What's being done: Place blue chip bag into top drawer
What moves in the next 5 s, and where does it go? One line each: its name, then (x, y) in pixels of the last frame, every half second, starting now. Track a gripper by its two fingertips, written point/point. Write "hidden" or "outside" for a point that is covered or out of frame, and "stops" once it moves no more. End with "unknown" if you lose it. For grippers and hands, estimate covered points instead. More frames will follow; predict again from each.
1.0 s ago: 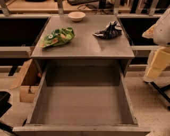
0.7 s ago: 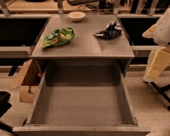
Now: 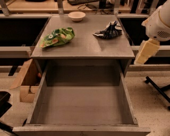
blue chip bag: (110, 31) (110, 31) (110, 31) (110, 31) (110, 31) (109, 31) (109, 31) (108, 30) (107, 29) (110, 19) (114, 10)
white robot gripper with yellow fingers: (137, 64)/(142, 24) (131, 49)/(139, 11) (126, 43)/(135, 8) (117, 42)/(128, 9) (104, 38)/(114, 10) (103, 37)/(111, 17) (105, 33)/(107, 26) (105, 31)/(107, 28) (104, 29)/(105, 27) (108, 19)/(109, 17) (112, 9)/(113, 6)

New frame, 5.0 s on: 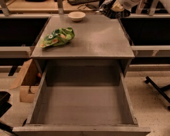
blue chip bag: (114, 10) (122, 15) (121, 37) (114, 58) (104, 67) (95, 77) (90, 82) (87, 85) (85, 89) (84, 93) (83, 97)
white robot gripper with yellow fingers: (112, 9)/(113, 6) (119, 13)/(122, 10) (119, 37)/(122, 33) (114, 58)/(116, 53) (105, 67)/(107, 63) (96, 76)/(97, 72) (91, 82)/(92, 77) (88, 85)/(89, 80) (85, 88)/(86, 83) (90, 93)/(88, 74) (95, 98)/(91, 64)

